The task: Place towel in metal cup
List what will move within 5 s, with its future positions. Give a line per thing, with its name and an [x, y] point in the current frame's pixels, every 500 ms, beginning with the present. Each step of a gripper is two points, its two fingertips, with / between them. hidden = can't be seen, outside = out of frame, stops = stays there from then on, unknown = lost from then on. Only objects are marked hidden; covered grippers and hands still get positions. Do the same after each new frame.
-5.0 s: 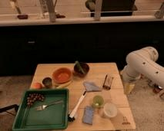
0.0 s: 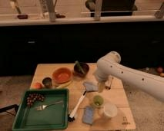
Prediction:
robot's right gripper: [100, 93]/[94, 76] [97, 93]/[91, 77] [96, 92]/[91, 77] [94, 92]/[89, 76] [96, 90]/[91, 75] [95, 90]/[91, 75] [94, 90]/[91, 75] [96, 89]/[93, 75] [94, 90]/[92, 76] [94, 90]/[93, 76] [95, 91]/[93, 77]

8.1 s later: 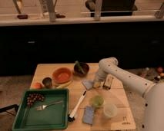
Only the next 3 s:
robot's right gripper: [94, 89]/[94, 82] [94, 83]/[94, 82] [90, 82]/[90, 79] [92, 88]/[91, 77] [92, 90]/[90, 76] [93, 90]/[91, 76] [93, 91]/[91, 78]

